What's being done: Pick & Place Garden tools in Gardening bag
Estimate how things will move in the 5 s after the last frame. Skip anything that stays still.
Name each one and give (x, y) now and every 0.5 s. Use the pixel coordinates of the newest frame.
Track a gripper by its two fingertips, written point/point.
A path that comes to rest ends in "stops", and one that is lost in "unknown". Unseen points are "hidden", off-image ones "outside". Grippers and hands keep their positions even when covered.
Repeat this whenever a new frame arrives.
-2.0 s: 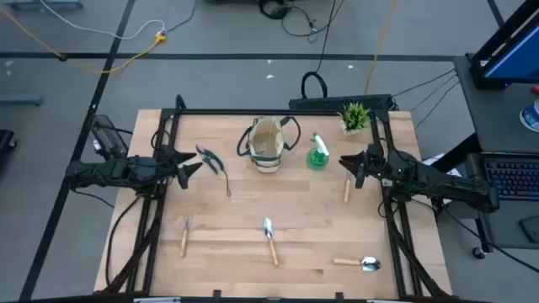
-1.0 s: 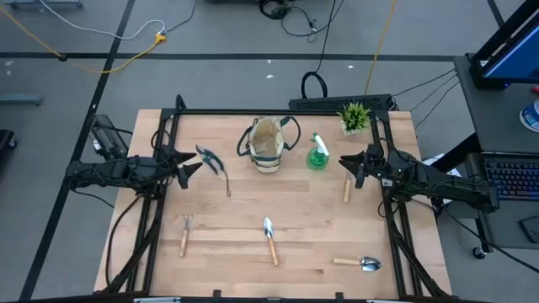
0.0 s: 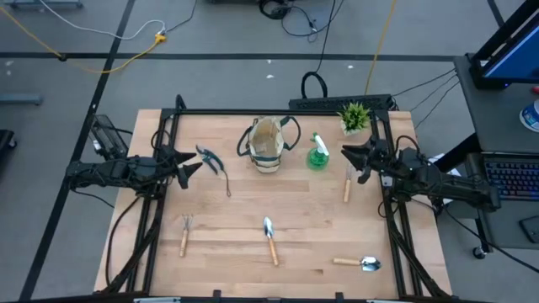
green spray bottle: (318, 154) (318, 154) (318, 154) (318, 154) (318, 154) (318, 154) (318, 154) (318, 152) (317, 147) (315, 142) (311, 136)
robot's right gripper: (341, 150)/(342, 146) (327, 141)/(329, 137) (330, 137)/(332, 133) (321, 144)/(327, 135) (316, 150)/(325, 138) (316, 154)/(325, 142) (317, 150)/(327, 140) (319, 144)/(322, 142) (320, 142)/(322, 141) (326, 129)/(328, 128) (331, 123)/(332, 121)

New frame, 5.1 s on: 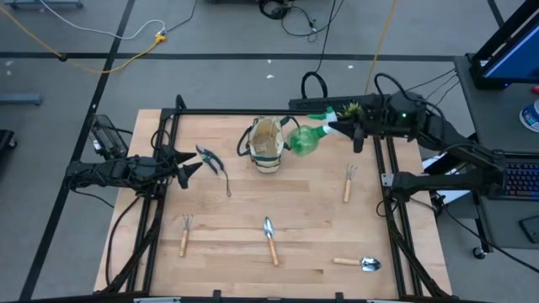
green spray bottle: (310, 135) (305, 147) (309, 159) (310, 157) (303, 128) (301, 93) (303, 91) (309, 102) (315, 115) (323, 125) (330, 135)
robot's right gripper: (329, 123)/(329, 121) (325, 132)/(324, 129) (341, 150)/(339, 146) (346, 152)/(344, 149) (323, 107)/(322, 105) (329, 81)/(329, 80) (325, 82)/(326, 81) (329, 96)/(331, 95) (328, 112)/(330, 112) (335, 123)/(337, 122) (332, 122)/(335, 121)

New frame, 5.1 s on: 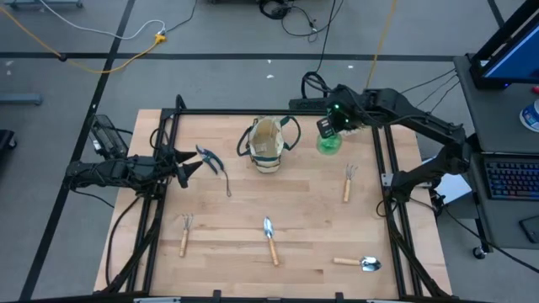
green spray bottle: (331, 136) (330, 137) (326, 138) (313, 136) (295, 135) (277, 133) (268, 133) stops
robot's right gripper: (332, 122)/(335, 121) (330, 127)/(331, 125) (324, 134)/(324, 132) (304, 114)/(305, 112) (284, 109)/(285, 108) (273, 121)/(274, 119) (270, 124)/(271, 122) (270, 119)/(271, 117) (268, 120)/(270, 116) (265, 117)/(268, 110) (271, 112)/(274, 106)

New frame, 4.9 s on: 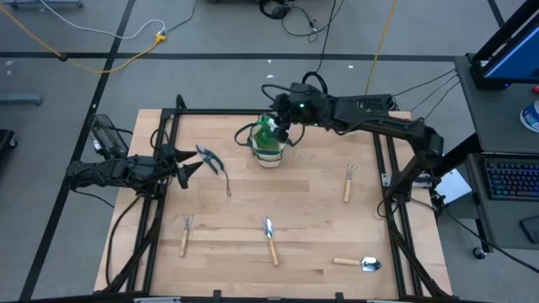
robot's left gripper: (197, 153)/(203, 163) (198, 151)/(203, 161) (197, 150)/(203, 160) (197, 150)/(203, 160) (205, 154)/(210, 165) (210, 154)/(217, 164) (210, 167)/(220, 172) (202, 168)/(215, 168) (205, 166)/(217, 166) (200, 168)/(213, 165) (198, 162)/(211, 159)
robot's right gripper: (268, 113)/(271, 107) (291, 107)/(291, 106) (299, 115)/(299, 115) (315, 129)/(315, 129) (337, 134)/(337, 134) (345, 141)/(345, 140) (350, 144)/(350, 144) (351, 145)/(351, 145) (351, 145)/(351, 145) (348, 153)/(348, 153) (348, 154)/(348, 153)

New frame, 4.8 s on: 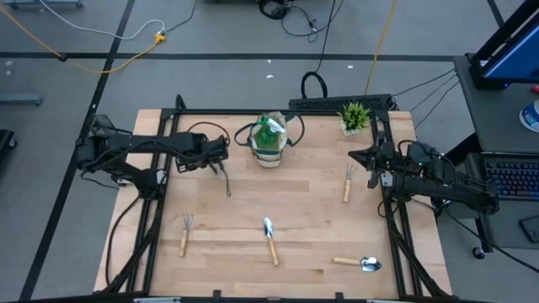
teal pruning shears: (211, 160) (211, 160) (209, 161) (209, 161) (209, 161) (207, 160) (203, 161) (202, 160) (203, 153) (207, 137) (221, 129)
robot's left gripper: (198, 163)/(211, 160) (197, 163)/(210, 160) (197, 170)/(209, 167) (196, 168)/(208, 165) (200, 166)/(208, 163) (202, 163)/(205, 162) (201, 164)/(203, 164) (198, 164)/(200, 164) (200, 159)/(202, 158) (205, 137)/(207, 137) (223, 128)/(224, 129)

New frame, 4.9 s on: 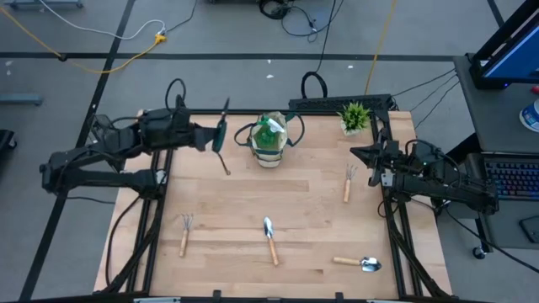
teal pruning shears: (221, 129) (221, 130) (219, 138) (219, 145) (227, 149) (236, 150) (238, 147) (240, 144) (239, 136) (227, 127) (225, 125)
robot's left gripper: (221, 129)/(222, 130) (226, 128)/(226, 129) (227, 136)/(225, 138) (228, 147)/(226, 150) (236, 146)/(235, 149) (241, 146)/(242, 150) (240, 152)/(241, 156) (239, 139)/(240, 142) (231, 130)/(234, 133) (218, 121)/(220, 123) (217, 119)/(219, 121)

